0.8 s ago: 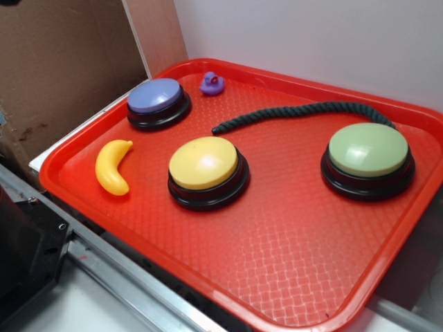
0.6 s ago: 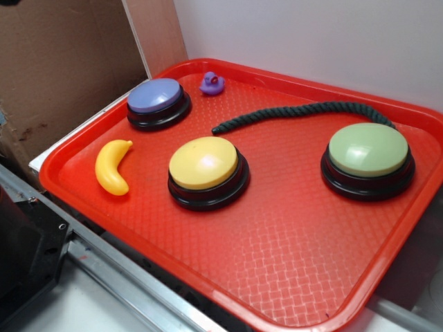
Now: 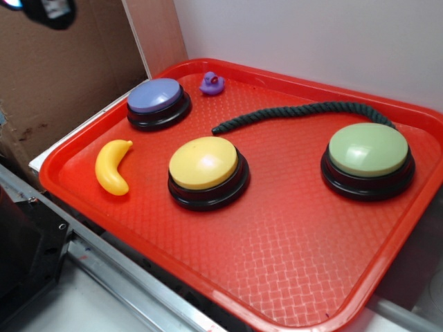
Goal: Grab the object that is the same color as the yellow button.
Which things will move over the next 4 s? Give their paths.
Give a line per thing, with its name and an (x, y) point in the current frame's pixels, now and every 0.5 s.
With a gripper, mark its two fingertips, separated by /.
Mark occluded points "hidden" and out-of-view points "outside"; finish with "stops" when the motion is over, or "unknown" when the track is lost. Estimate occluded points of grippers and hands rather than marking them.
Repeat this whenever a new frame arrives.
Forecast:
yellow toy banana: (111, 167) (111, 167) (111, 167) (111, 167) (111, 167) (111, 168) (105, 137) (97, 98) (93, 75)
robot's right gripper: (24, 10)/(60, 22) (34, 24)/(90, 25) (72, 78)/(116, 85) (85, 123)/(125, 131) (81, 146)/(119, 156) (101, 156)/(139, 166) (111, 175)/(137, 182) (114, 125)/(132, 135) (102, 18)/(125, 23)

